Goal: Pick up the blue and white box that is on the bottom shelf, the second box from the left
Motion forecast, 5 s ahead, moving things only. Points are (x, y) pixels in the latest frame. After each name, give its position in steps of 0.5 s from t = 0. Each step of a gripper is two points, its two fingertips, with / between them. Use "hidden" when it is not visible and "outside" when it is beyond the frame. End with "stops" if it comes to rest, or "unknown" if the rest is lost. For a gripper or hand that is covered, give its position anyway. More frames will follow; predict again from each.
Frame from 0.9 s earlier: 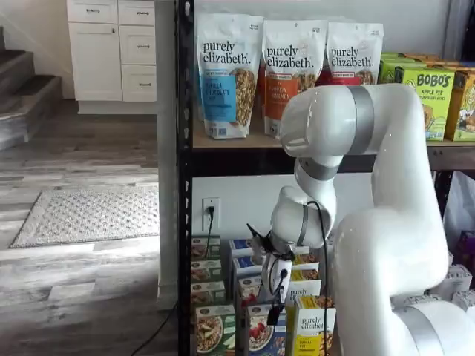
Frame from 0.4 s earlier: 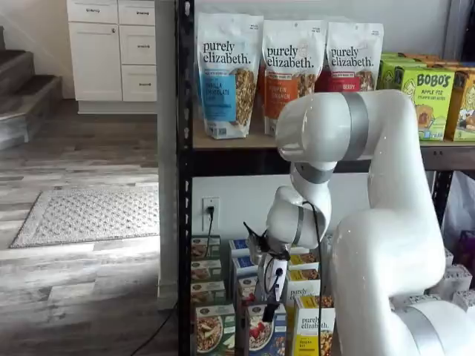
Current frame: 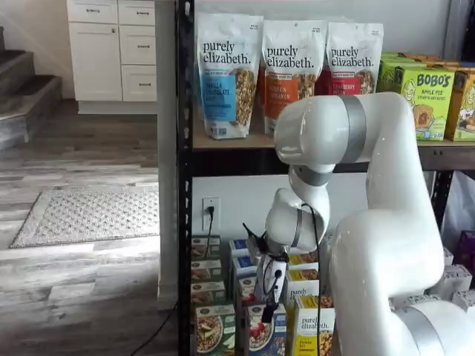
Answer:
robot gripper: (266, 322)/(263, 307) (265, 322)/(263, 307) (266, 320)/(263, 306) (266, 321)/(264, 306) (266, 323)/(264, 308) (266, 328)/(263, 313) (266, 332)/(264, 317) (267, 334)/(265, 319) (267, 334)/(265, 322) (266, 333)/(265, 324) (269, 334)/(267, 325)

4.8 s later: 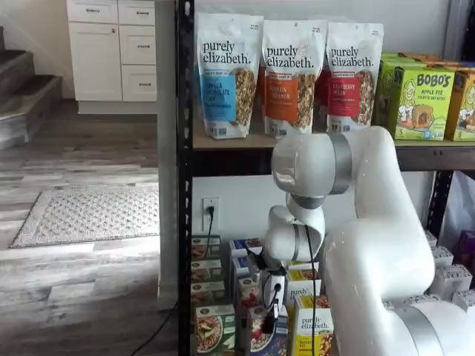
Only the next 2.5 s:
blue and white box: (267, 336) (270, 340) (272, 343) (276, 348) (279, 351) (279, 338)
robot gripper: (268, 333)/(266, 324) (270, 336)/(268, 327) (272, 340)/(270, 331) (276, 344)/(273, 335) (279, 348)/(277, 339) (280, 337)/(278, 327)

